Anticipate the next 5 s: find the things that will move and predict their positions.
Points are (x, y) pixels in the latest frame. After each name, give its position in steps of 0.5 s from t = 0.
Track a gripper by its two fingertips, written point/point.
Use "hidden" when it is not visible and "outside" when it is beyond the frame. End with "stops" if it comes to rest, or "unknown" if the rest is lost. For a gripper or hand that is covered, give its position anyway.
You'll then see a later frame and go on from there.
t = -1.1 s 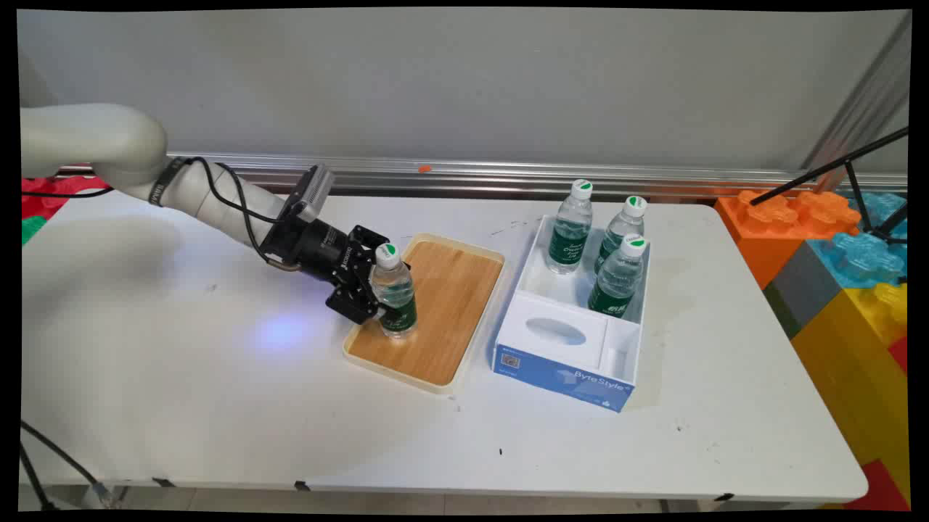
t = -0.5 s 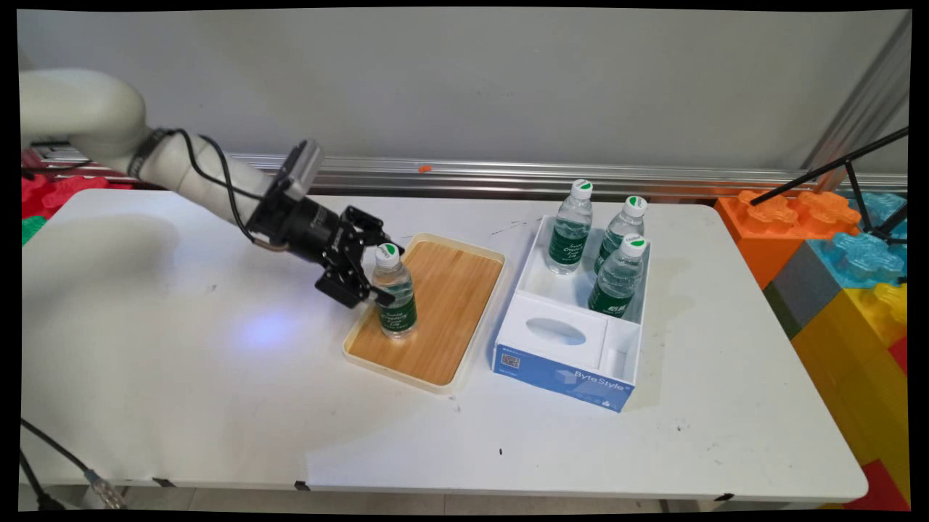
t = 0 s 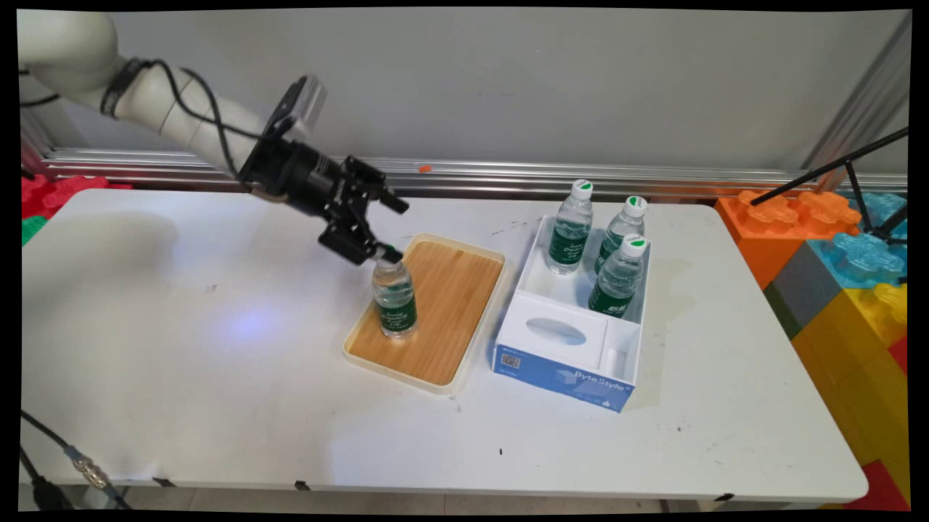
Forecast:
water bottle with green label: (572, 228) (572, 228) (572, 228) (572, 228) (572, 228) (572, 228) (572, 227) (572, 224) (574, 195) (576, 167) (557, 134)
black robot gripper: (399, 258)/(405, 207) (447, 229)/(440, 183) (504, 212)/(508, 204) (544, 221)/(539, 209) (565, 230)/(559, 214) (575, 238)/(570, 218) (578, 238)/(572, 219) (581, 236)/(575, 218) (585, 207)/(578, 190) (590, 178)/(582, 161) (573, 146)/(566, 130)

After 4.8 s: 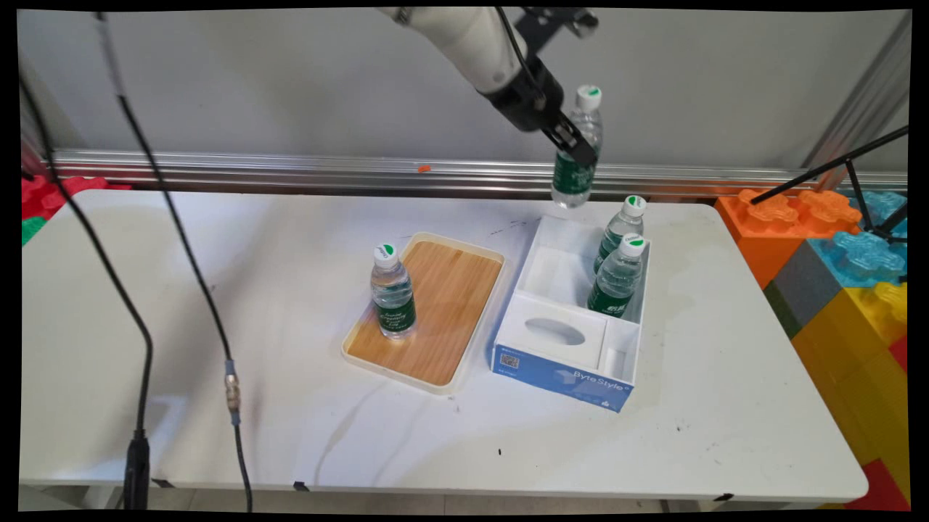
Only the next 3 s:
water bottle with green label: (578, 149) (520, 119) (438, 125) (402, 160) (411, 189) (419, 213) (425, 224)
black robot gripper: (592, 161)/(584, 144) (535, 132)/(531, 118) (447, 139)/(448, 123) (405, 172)/(414, 151) (412, 201)/(422, 178) (418, 226)/(428, 199) (417, 238)/(433, 201)

